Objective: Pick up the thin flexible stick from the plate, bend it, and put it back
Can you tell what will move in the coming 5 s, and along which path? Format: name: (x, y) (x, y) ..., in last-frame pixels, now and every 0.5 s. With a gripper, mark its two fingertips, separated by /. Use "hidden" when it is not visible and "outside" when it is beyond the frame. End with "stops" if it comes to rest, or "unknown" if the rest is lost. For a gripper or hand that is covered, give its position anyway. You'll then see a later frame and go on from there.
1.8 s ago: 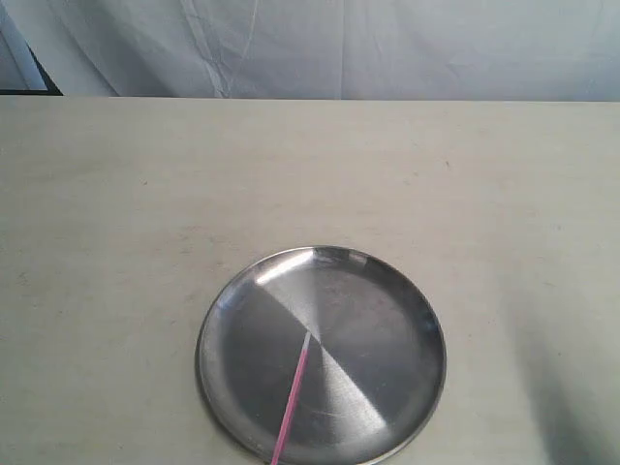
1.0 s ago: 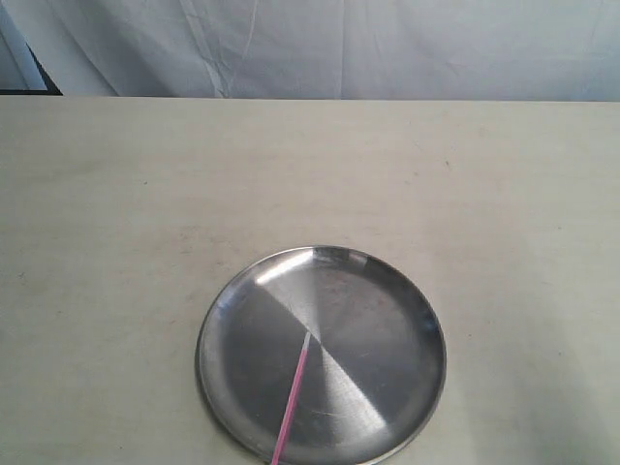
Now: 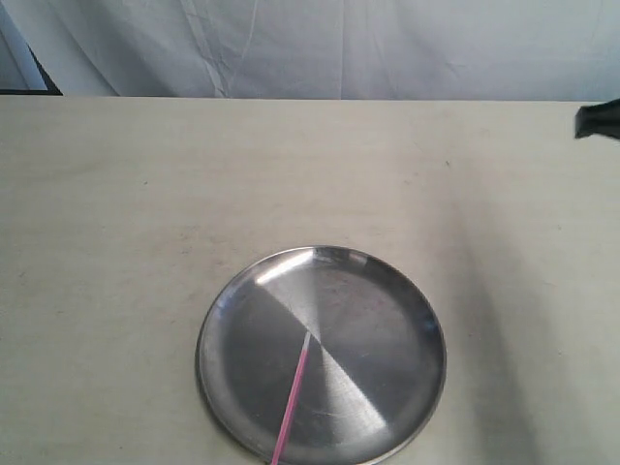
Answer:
pink glow stick: (289, 409) (289, 409) (289, 409) (289, 409) (289, 409) (287, 404) (299, 347) (401, 262) (428, 328) (387, 309) (354, 277)
robot's left gripper: outside outside outside outside outside outside outside outside (98, 67)/(102, 36) (201, 119)/(192, 67) (308, 214)/(320, 177)
robot's right gripper: outside (340, 348)/(340, 348) (255, 421)/(328, 410) (252, 431)/(317, 426) (256, 438)/(319, 434) (282, 431)/(287, 430) (280, 367)/(285, 365) (366, 268)/(371, 266) (428, 391)/(433, 388) (368, 297)/(372, 295) (334, 280)/(338, 278)

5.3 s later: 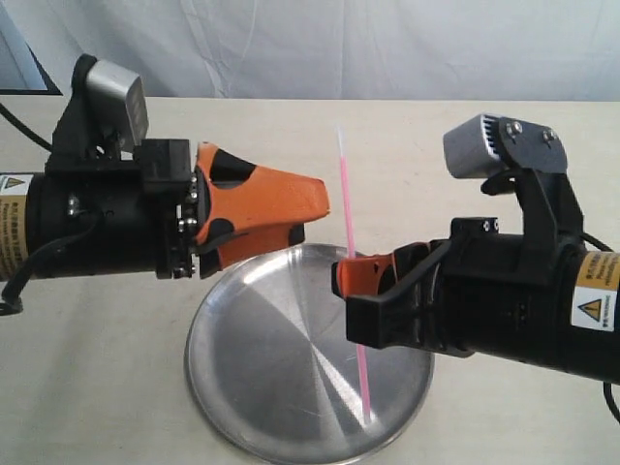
pink glow stick: (353, 275) (329, 278) (301, 255) (307, 246) (319, 241) (330, 236) (331, 229) (324, 243) (325, 241) (328, 232) (328, 225)
robot's left gripper: (309, 221)/(329, 187) (303, 193)/(320, 148) (347, 177)/(350, 171) (354, 180)/(356, 179) (364, 170)/(365, 169) (354, 177)/(355, 176) (371, 112)/(371, 110) (346, 213)/(347, 212) (364, 126)/(364, 124) (365, 141)/(366, 140) (364, 178)/(365, 177)
robot's right gripper: (333, 279)/(338, 278) (305, 284)/(310, 283) (279, 256)/(284, 255) (285, 266)/(290, 264) (277, 328)/(343, 293) (309, 317)/(312, 315) (317, 287)/(319, 286) (299, 285)/(302, 284) (291, 306)/(293, 304) (295, 307)/(297, 306) (331, 277)/(332, 275)

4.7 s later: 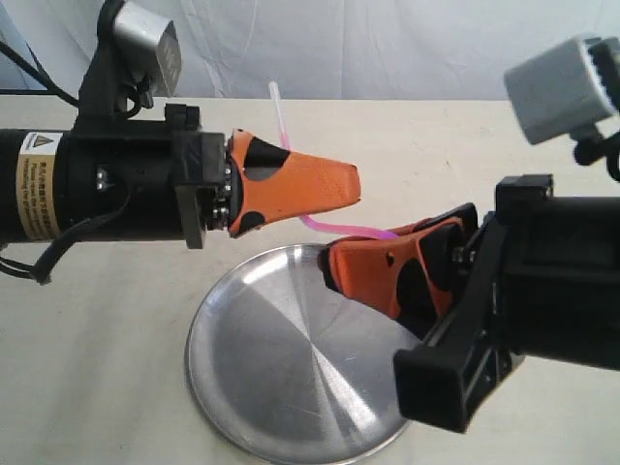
pink glow stick: (329, 228) (327, 222) (325, 216) (327, 219) (332, 227) (337, 236) (336, 232) (334, 224) (360, 285) (351, 326) (314, 343)
robot's left gripper: (359, 185)/(360, 184) (368, 129)/(369, 127) (368, 128)/(378, 104) (368, 133)/(369, 132) (373, 117)/(374, 116) (361, 212)/(362, 212) (362, 138)/(363, 137) (349, 133)/(374, 124) outside outside outside
robot's right gripper: (324, 262)/(326, 261) (326, 297)/(328, 296) (325, 312)/(327, 311) (339, 312)/(341, 310) (349, 296)/(350, 295) (318, 301)/(320, 299) (300, 351)/(302, 350) (330, 330)/(331, 328) (441, 324)/(443, 323) (355, 372)/(357, 371) (317, 358)/(357, 330)

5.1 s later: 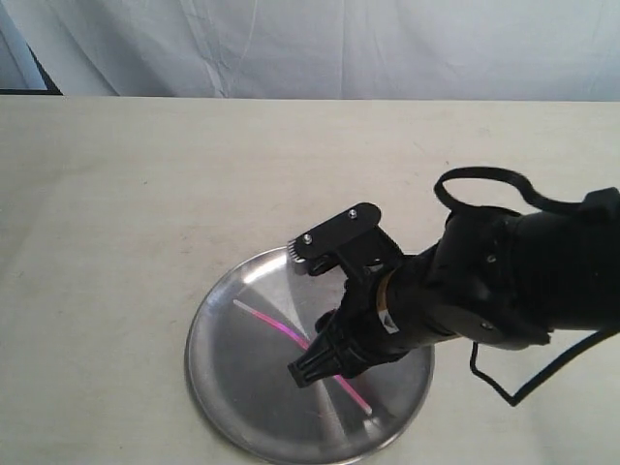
robot's right gripper: (323, 351)/(360, 325) (374, 253)/(375, 253) (394, 220)/(394, 220) (540, 229)/(541, 229) outside stops

